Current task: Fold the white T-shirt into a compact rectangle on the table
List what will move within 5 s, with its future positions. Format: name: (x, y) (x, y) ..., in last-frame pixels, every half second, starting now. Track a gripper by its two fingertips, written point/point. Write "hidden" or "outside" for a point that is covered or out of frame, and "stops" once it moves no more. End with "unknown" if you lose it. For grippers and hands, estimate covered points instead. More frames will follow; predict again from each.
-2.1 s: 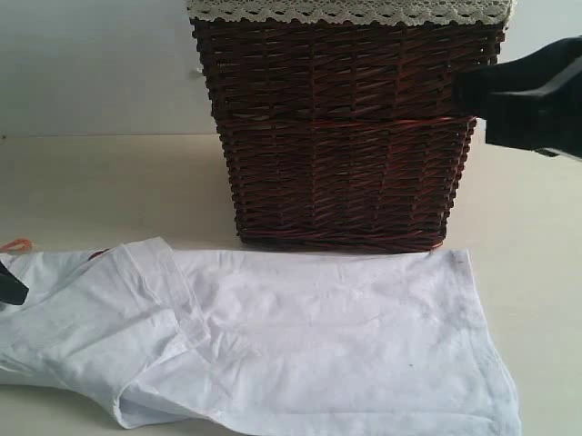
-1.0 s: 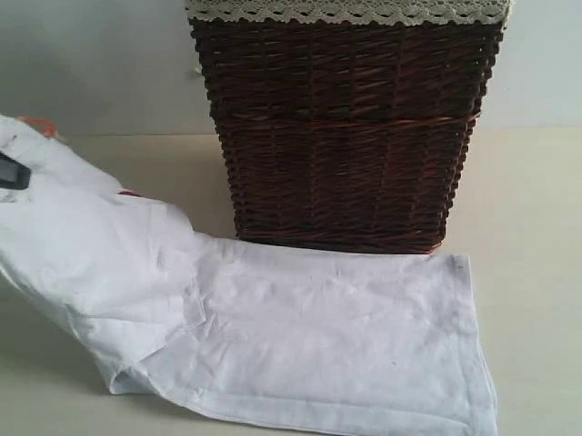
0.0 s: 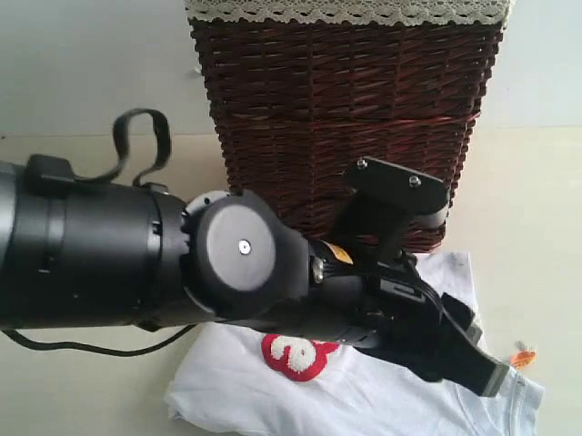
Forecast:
robot's left gripper: (469, 324)/(539, 368) (454, 193)/(455, 194) (231, 254)/(232, 255) (137, 189)/(138, 190) (141, 199)/(142, 200) (142, 200)/(142, 201) (115, 227)/(116, 228) outside outside stops

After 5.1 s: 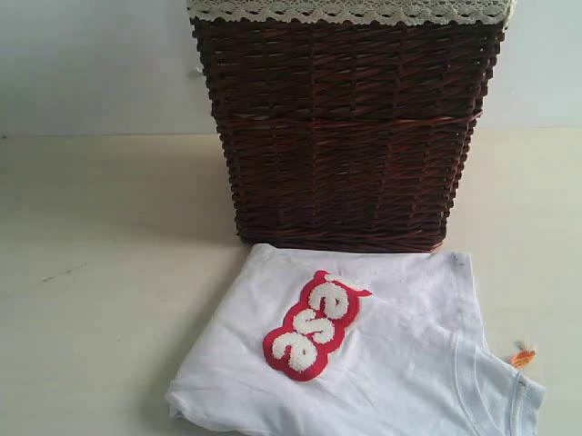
white T-shirt with red lettering: (355, 352) (355, 352) (355, 352) (355, 352) (354, 352) (353, 352) (351, 352) (347, 346) (359, 340) stops
robot's right gripper: outside outside outside (513, 352)/(570, 377) (501, 392)/(556, 415) (470, 408)/(520, 430) (484, 427)/(499, 433) (438, 284)/(443, 285) (446, 275)/(479, 275) (475, 203)/(508, 205) (350, 364)/(350, 363)

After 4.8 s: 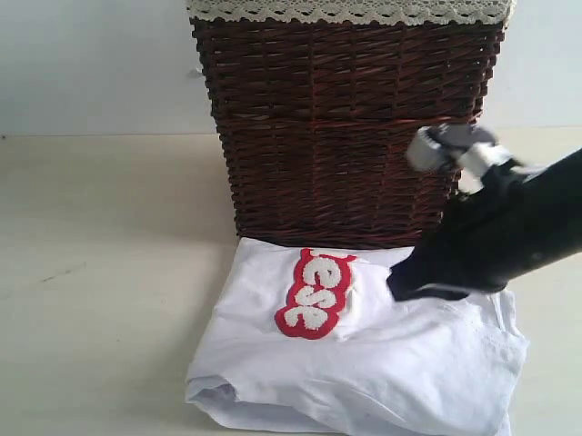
white T-shirt with red lettering: (363, 342) (361, 343) (358, 343) (358, 343) (357, 343) (355, 343) (353, 343) (383, 340) (389, 340) stops
robot's right gripper: (389, 295)/(390, 295) (336, 415)/(336, 414) (281, 344)/(281, 343) (274, 403)/(275, 402) (399, 298)/(417, 291) (455, 340)/(516, 324) (447, 342)/(470, 335) (497, 277)/(509, 271) (412, 276)/(421, 272) (381, 379)/(381, 378) (444, 269)/(444, 269)

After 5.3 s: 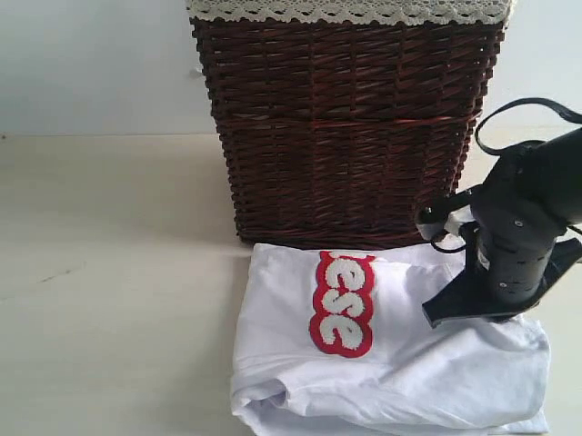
white T-shirt with red lettering: (390, 341) (390, 341) (390, 341) (382, 346) (374, 350) stops
robot's right gripper: (495, 317)/(495, 317) (483, 270)/(483, 270) (323, 371)/(323, 371) (274, 395)/(274, 395) outside (232, 419)/(232, 418) outside (350, 376)/(350, 376) (393, 336)/(393, 336) (430, 393)/(430, 392) (402, 357)/(402, 356)

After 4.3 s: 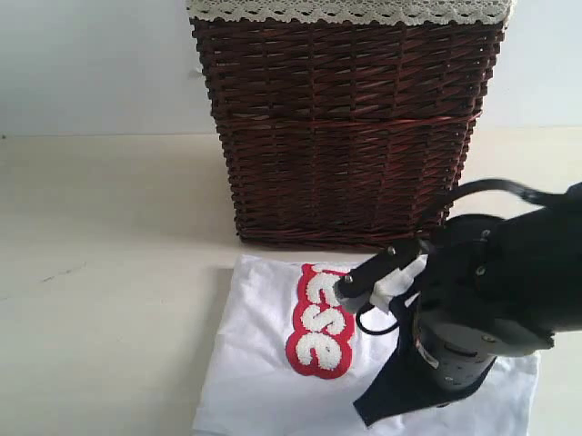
robot's right gripper: (430, 384)/(430, 384) (420, 349)/(420, 348) (399, 376)/(399, 376) (395, 291)/(395, 290) outside outside stops

